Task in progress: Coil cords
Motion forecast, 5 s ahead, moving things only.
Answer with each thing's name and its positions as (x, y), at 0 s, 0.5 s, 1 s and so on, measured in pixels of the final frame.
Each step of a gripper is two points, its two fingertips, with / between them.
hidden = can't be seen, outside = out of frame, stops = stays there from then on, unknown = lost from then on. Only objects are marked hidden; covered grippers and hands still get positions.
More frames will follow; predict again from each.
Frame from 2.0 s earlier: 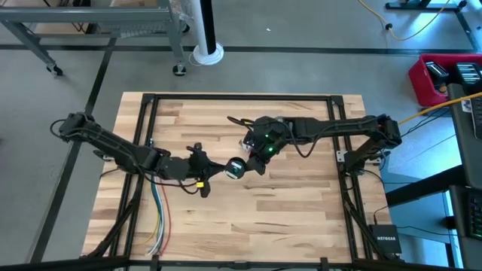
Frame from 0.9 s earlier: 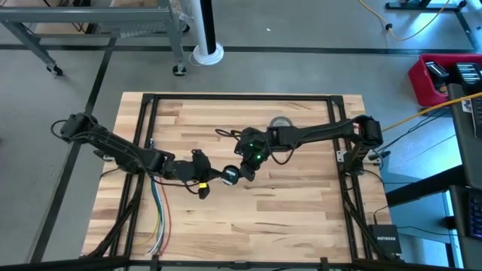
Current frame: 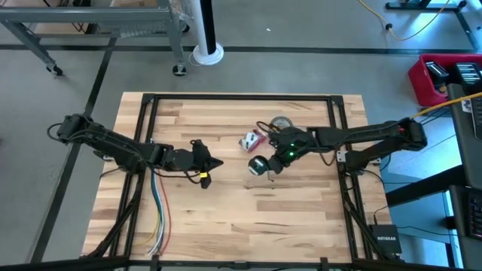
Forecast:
spool of green wire: (258, 166) (265, 162) (266, 157) (274, 151) (288, 144) (295, 142) (293, 145) (284, 150) (264, 159) (259, 164) (261, 168)
robot's left gripper: (223, 163)/(223, 163) (214, 157)/(214, 157) (184, 142)/(184, 142) (186, 151)/(186, 151) stops
robot's right gripper: (263, 170)/(263, 170) (269, 168)/(269, 168) (268, 160)/(268, 160) (271, 159)/(271, 159) (287, 148)/(287, 148) (297, 148)/(297, 148) (295, 150)/(295, 150) (286, 154)/(286, 154) (264, 162)/(264, 162) (260, 169)/(260, 169) (264, 172)/(265, 172)

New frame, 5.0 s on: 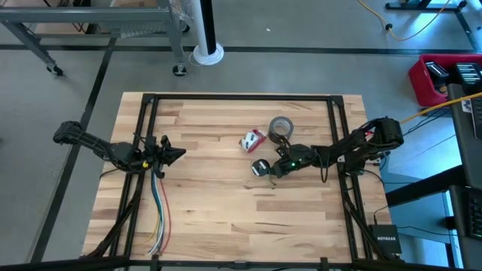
spool of green wire: (261, 168) (261, 167) (261, 164) (261, 164) (260, 164) (260, 165) (257, 168) (250, 186) stops
robot's left gripper: (186, 152)/(186, 152) (186, 152)/(186, 152) (186, 152)/(186, 152) (186, 152)/(186, 152) (186, 152)/(186, 152) (186, 152)/(186, 152) (185, 152)/(185, 152) (186, 152)/(186, 152) (186, 152)/(186, 152) (183, 149)/(183, 149) (174, 142)/(174, 143)
robot's right gripper: (264, 172)/(265, 172) (266, 171)/(266, 171) (267, 168)/(268, 168) (267, 168)/(268, 168) (268, 169)/(269, 168) (266, 170)/(270, 168) (266, 168)/(270, 167) (267, 171)/(270, 170) (266, 171)/(269, 170) (257, 168)/(258, 168) (269, 158)/(269, 157)

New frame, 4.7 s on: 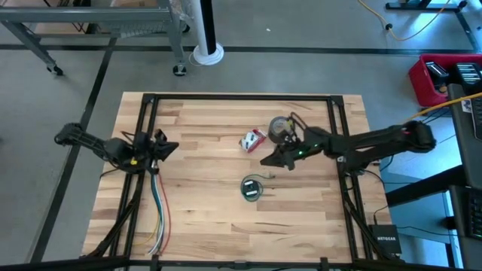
robot's left gripper: (179, 146)/(179, 146) (174, 143)/(174, 143) (178, 145)/(178, 145) (178, 146)/(178, 146) (178, 146)/(178, 146) (178, 146)/(178, 146) (178, 146)/(178, 146) (184, 153)/(184, 153) (184, 153)/(184, 153) (184, 152)/(184, 152) (182, 135)/(182, 135)
robot's right gripper: (260, 164)/(259, 164) (277, 153)/(277, 153) (294, 150)/(294, 150) (289, 162)/(289, 162) (289, 167)/(289, 167) (291, 164)/(291, 164) (290, 161)/(290, 161) (290, 161)/(290, 161) (294, 158)/(294, 158) (299, 155)/(299, 155) (299, 155)/(299, 155)

